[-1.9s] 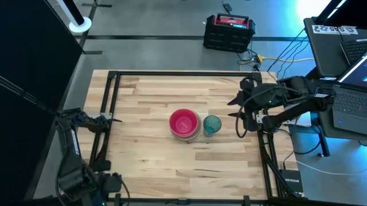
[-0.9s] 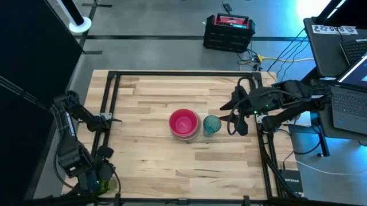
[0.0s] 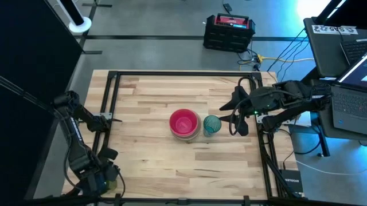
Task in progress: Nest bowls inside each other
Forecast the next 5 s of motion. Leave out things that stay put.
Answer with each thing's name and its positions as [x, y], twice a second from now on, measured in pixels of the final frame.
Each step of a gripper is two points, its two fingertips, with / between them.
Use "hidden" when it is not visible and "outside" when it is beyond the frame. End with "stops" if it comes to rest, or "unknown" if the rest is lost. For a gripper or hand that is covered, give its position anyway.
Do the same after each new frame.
green translucent cup: [107, 183] [138, 177] [196, 114] [205, 117] [207, 120] [210, 122] stops
robot's left gripper: [109, 171]/[106, 177] [139, 169]/[139, 169] [186, 107]/[186, 107] [196, 107]/[196, 107] [198, 110]/[198, 110] [199, 109]/[199, 111] [200, 106]/[201, 111] [172, 129]/[172, 133] [160, 134]/[160, 134] [154, 126]/[154, 126] [147, 121]/[147, 121]
robot's right gripper: [219, 119]/[220, 110] [228, 131]/[229, 122] [242, 143]/[243, 135] [243, 146]/[245, 138] [242, 145]/[245, 138] [242, 144]/[245, 137] [243, 144]/[245, 137] [241, 140]/[242, 135] [237, 129]/[237, 129] [220, 116]/[220, 116] [219, 111]/[219, 111]

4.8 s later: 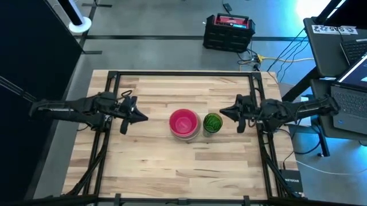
robot's left gripper: [148, 120]/[148, 120] [145, 120]/[145, 120] [144, 119]/[144, 119] [143, 119]/[143, 119] [143, 119]/[143, 119] [143, 117]/[143, 117] [141, 124]/[141, 124] [142, 120]/[142, 120] [142, 118]/[142, 118] stops
robot's right gripper: [219, 112]/[219, 112] [224, 107]/[224, 107] [232, 107]/[232, 107] [227, 118]/[227, 118] [225, 115]/[225, 115] stops

